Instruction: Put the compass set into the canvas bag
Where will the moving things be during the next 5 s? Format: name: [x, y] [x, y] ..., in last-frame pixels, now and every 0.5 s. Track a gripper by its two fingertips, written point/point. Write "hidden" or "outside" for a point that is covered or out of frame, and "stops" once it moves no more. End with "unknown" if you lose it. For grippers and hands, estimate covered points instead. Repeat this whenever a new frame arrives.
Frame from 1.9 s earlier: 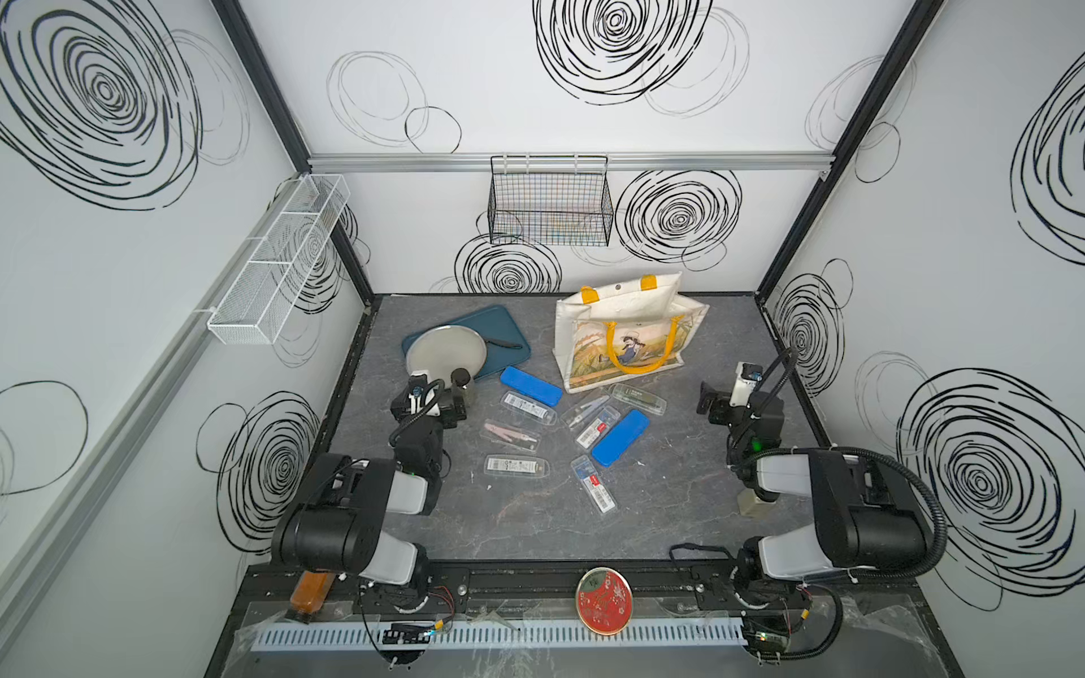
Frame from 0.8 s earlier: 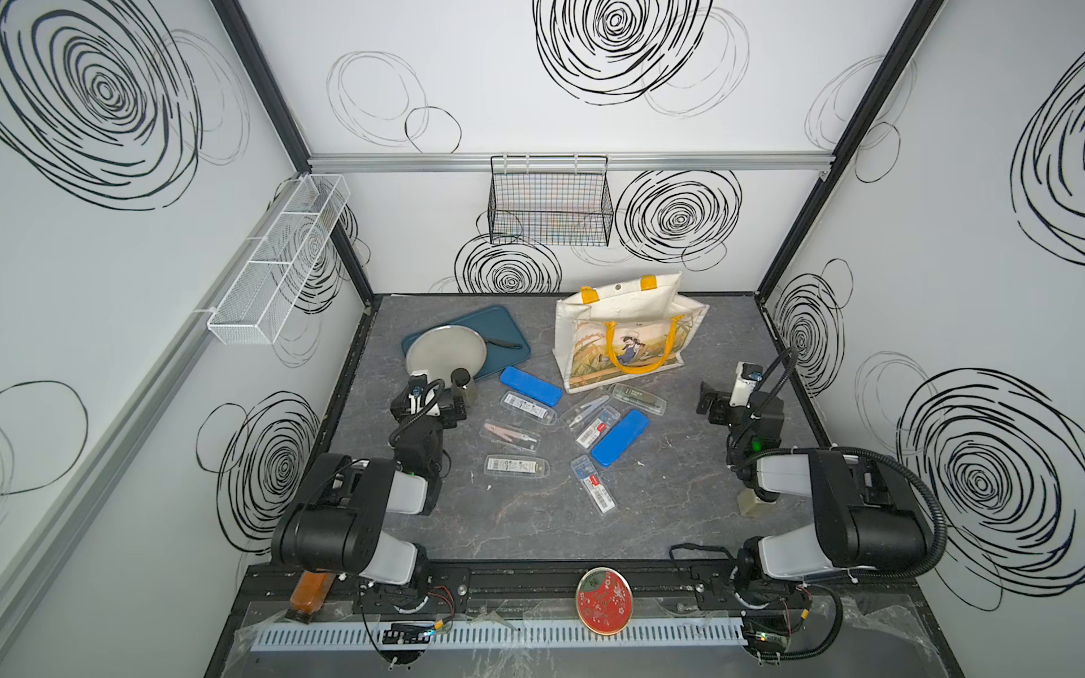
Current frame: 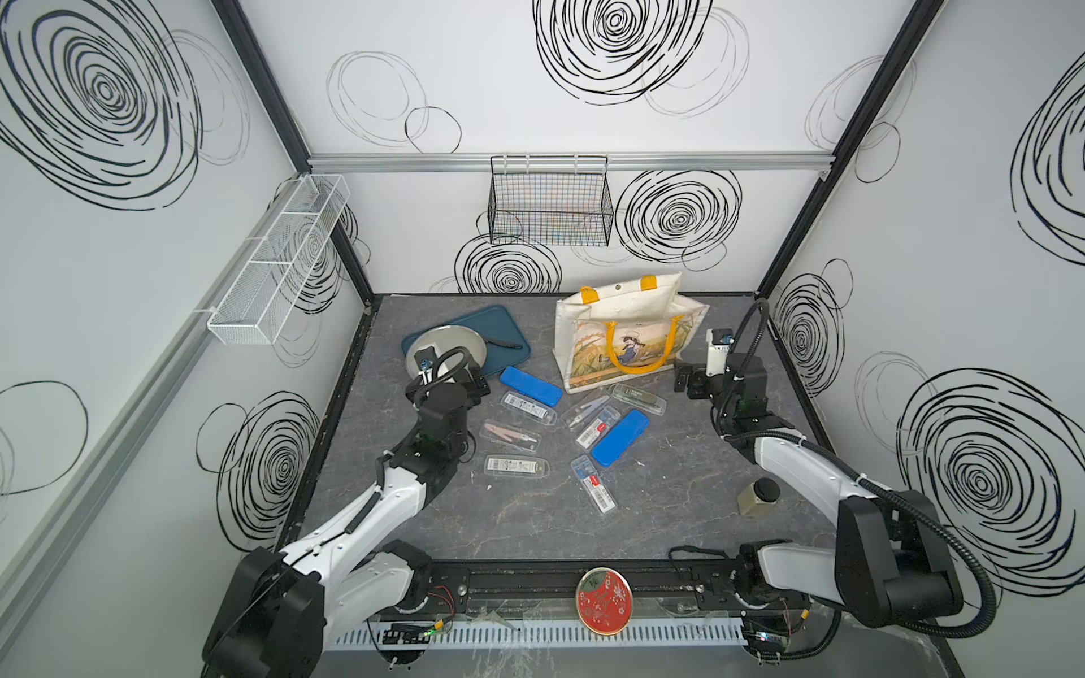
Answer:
clear compass case with white label: [514, 464] [514, 464] [518, 464] [529, 463] [535, 463] [542, 466] [542, 468] [538, 473] [540, 468] hidden hidden
robot's left gripper: [427, 372]/[471, 358] [467, 448]/[504, 422] [482, 471]/[507, 437] [500, 467]/[517, 439] [507, 470]/[531, 446] [516, 473]/[544, 454] [520, 466]/[547, 453] [521, 462]/[542, 454] [520, 450]/[540, 442] [519, 429]/[539, 420] [527, 409]/[548, 402]
robot's right gripper: [677, 362]/[718, 360] [636, 380]/[674, 367] [625, 389]/[660, 374] [619, 389]/[654, 373] [617, 388]/[651, 373] [615, 390]/[649, 374] [612, 390]/[646, 374] [608, 393]/[640, 376] [593, 404]/[621, 385] [580, 412]/[604, 396] [551, 412]/[569, 391]

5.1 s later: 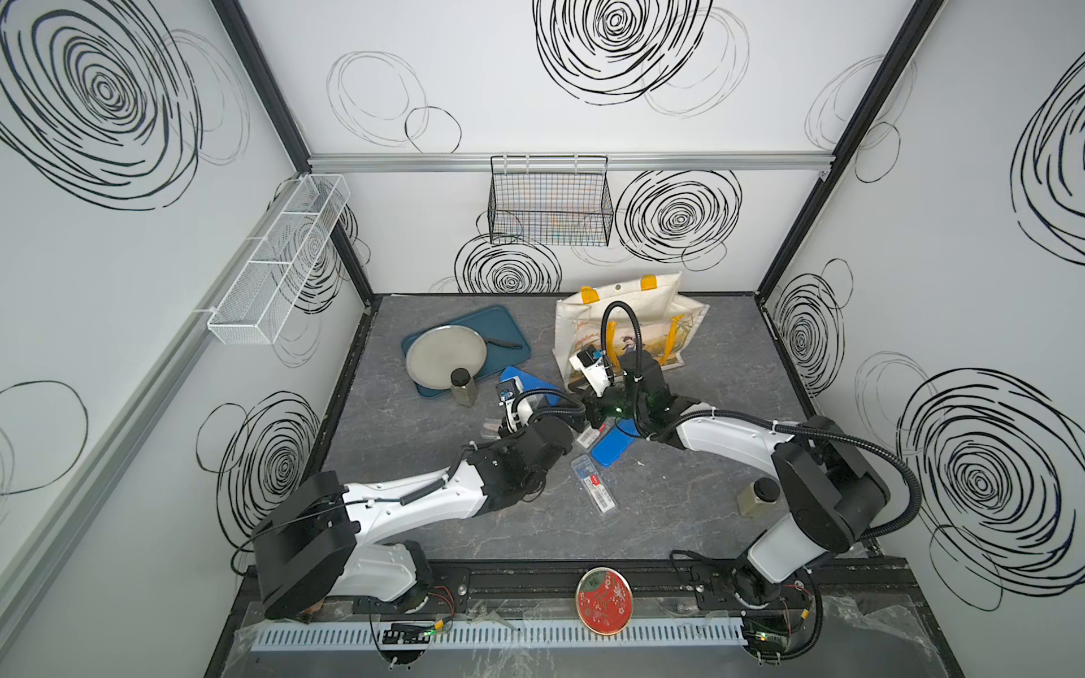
clear compass case with white label: hidden [549, 403] [553, 393] [585, 335] [637, 244] [641, 300] [646, 319] hidden hidden hidden hidden
robot's left gripper: [526, 407]/[547, 400] [533, 391]/[552, 385] [542, 379]/[560, 374] [522, 378]/[557, 368] [510, 381]/[545, 372] [516, 390]/[551, 382] [504, 407]/[540, 394] [489, 419]/[526, 400] [485, 435]/[517, 409] [453, 432]/[479, 401] [431, 435]/[456, 403]
robot's right gripper: [550, 410]/[568, 389] [551, 414]/[568, 393] [556, 410]/[563, 402] [564, 376]/[567, 373] [630, 263]/[636, 262] [640, 312]/[645, 311] [634, 314]/[646, 312] [630, 300]/[648, 295] [579, 349]/[599, 319] [533, 434]/[540, 402] [504, 441]/[508, 411]

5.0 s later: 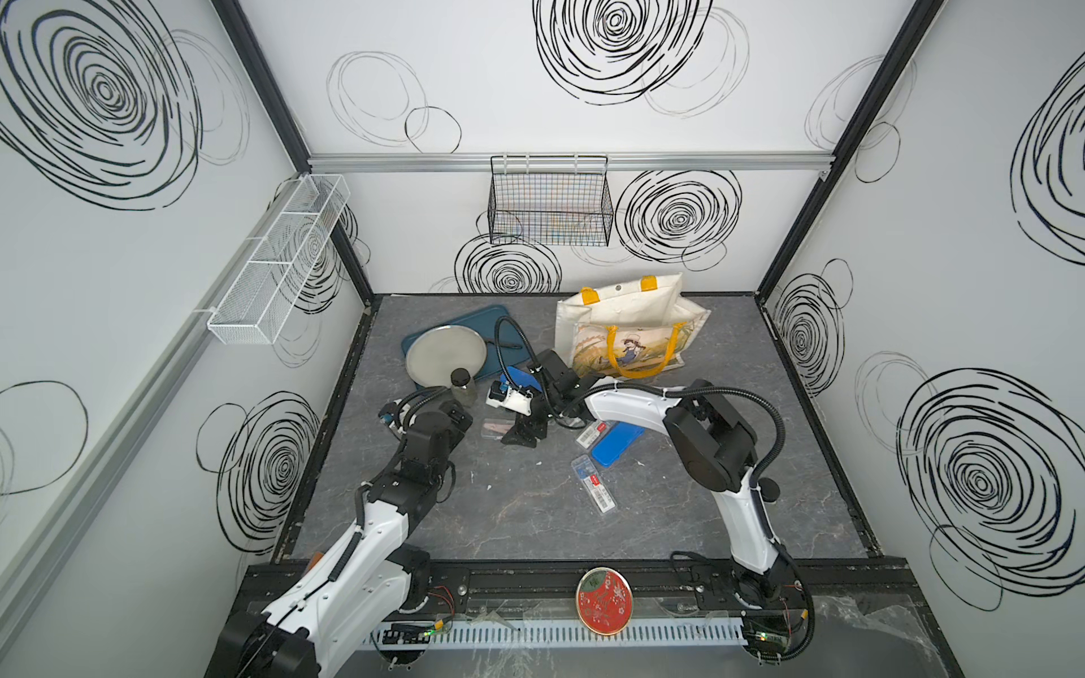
clear case with pink compass: [510, 432] [510, 432] [510, 432] [519, 434] [545, 338] [617, 284] [643, 320] hidden hidden hidden hidden
robot's left gripper: [431, 435]/[456, 403] [426, 438]/[452, 406] [425, 440]/[449, 408] [424, 441]/[448, 408] [427, 438]/[454, 407] [473, 416]/[511, 399] [537, 420]/[579, 416] [557, 434]/[601, 438] [558, 466]/[601, 470] [569, 471]/[600, 472] [568, 463]/[591, 463]
robot's right gripper: [504, 441]/[508, 411] [496, 442]/[501, 415] [491, 439]/[495, 420] [499, 435]/[504, 417] [518, 332]/[529, 319] [610, 264]/[627, 260] [626, 295]/[645, 293] [624, 290]/[656, 285] [664, 299]/[705, 300] [679, 337]/[721, 341] [674, 347]/[715, 350]

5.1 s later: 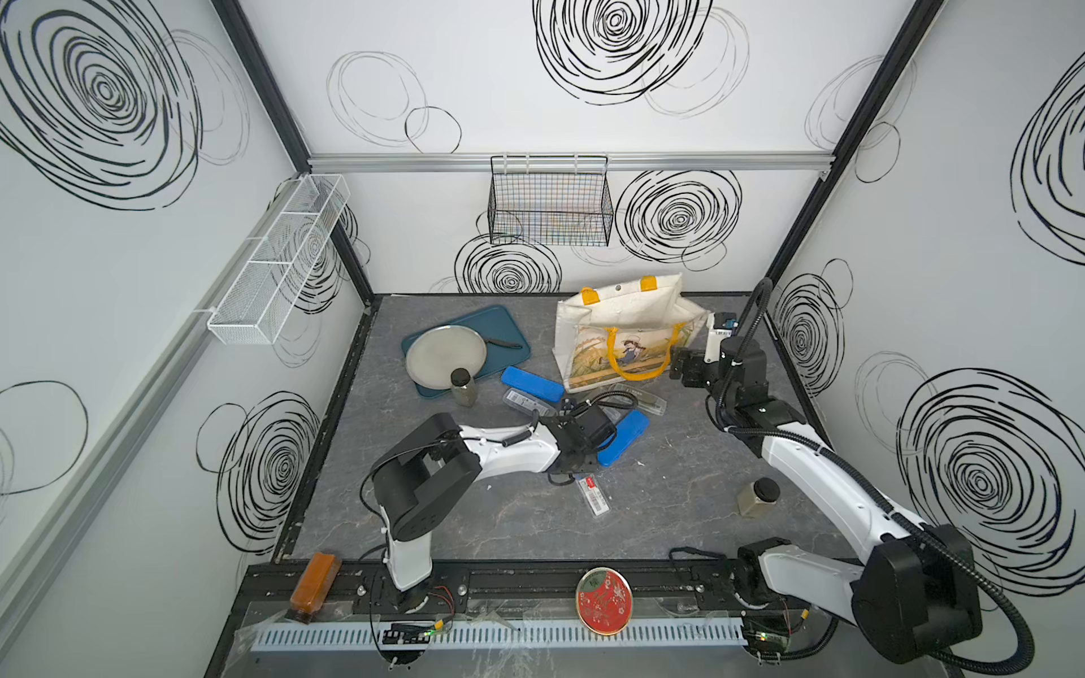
clear compass case with red label: [590, 488] [588, 491] [590, 492] [591, 484] [582, 459] [568, 424] [554, 390] [553, 385] [580, 360] [625, 322] [651, 300]
robot's left gripper: [566, 460]/[589, 459] [551, 470]/[590, 470] [566, 484]/[599, 483] [574, 472]/[597, 471] [554, 457]/[576, 456] [529, 416]/[546, 410] [542, 382]/[555, 378] [542, 380]/[558, 376] [521, 380]/[548, 373] [534, 395]/[568, 394] [529, 408]/[564, 400]
robot's right gripper: [673, 348]/[713, 351] [666, 352]/[705, 354] [665, 362]/[703, 363] [666, 360]/[704, 362] [657, 360]/[693, 359] [598, 391]/[621, 374] [565, 409]/[581, 394] [556, 399]/[559, 396] [561, 363]/[565, 360] [638, 286]/[644, 285] [646, 304]/[651, 304]

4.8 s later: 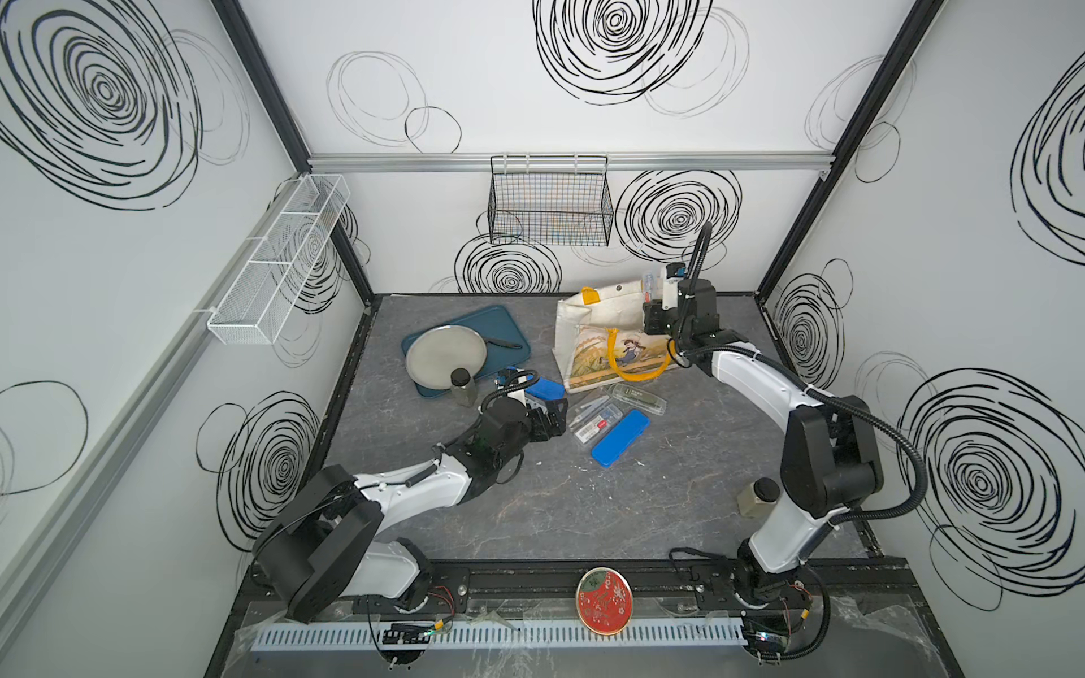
clear compass case with printed label: [529, 407] hidden hidden hidden hidden hidden hidden hidden hidden hidden [527, 381]
robot's left gripper: [531, 407]/[567, 402] [529, 409]/[565, 400] [523, 416]/[560, 405] [519, 413]/[557, 400] [518, 414]/[556, 400] [516, 417]/[554, 403] [500, 426]/[537, 412] [497, 422]/[530, 410] [510, 412]/[528, 407] [503, 415]/[521, 408] [514, 395]/[533, 392]
robot's right gripper: [646, 306]/[652, 306] [641, 303]/[652, 303] [628, 296]/[652, 294] [608, 303]/[634, 287] [589, 355]/[616, 332] [595, 354]/[624, 330] [592, 356]/[620, 333] [579, 366]/[605, 343] [573, 354]/[600, 331] [567, 329]/[595, 305] [551, 322]/[573, 305]

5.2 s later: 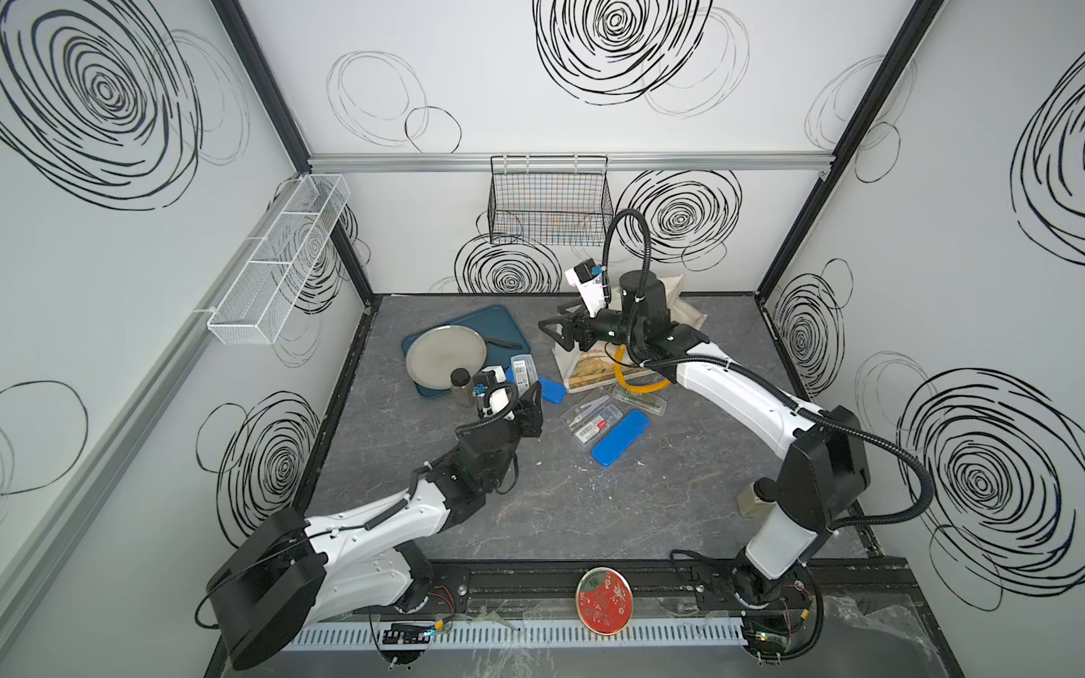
clear compass case with printed label: [527, 381] [532, 376] [531, 375] [535, 368] [563, 338] [618, 285] [633, 280] [638, 274] [648, 302] [641, 324] hidden
robot's left gripper: [519, 385]/[538, 384] [528, 374]/[548, 375] [525, 369]/[545, 369] [516, 370]/[558, 371] [524, 379]/[564, 383] [535, 391]/[574, 395] [539, 393]/[579, 399] [541, 393]/[580, 399] [537, 398]/[578, 402] [556, 399]/[596, 411] [568, 402]/[607, 419]
robot's right gripper: [540, 324]/[558, 310] [524, 344]/[535, 334] [522, 348]/[528, 343] [524, 348]/[527, 345] [557, 307]/[561, 305] [625, 257]/[631, 256] [640, 252]/[646, 252] [651, 232]/[658, 232] [649, 294]/[655, 295] [632, 290]/[653, 292] [650, 272]/[675, 271]

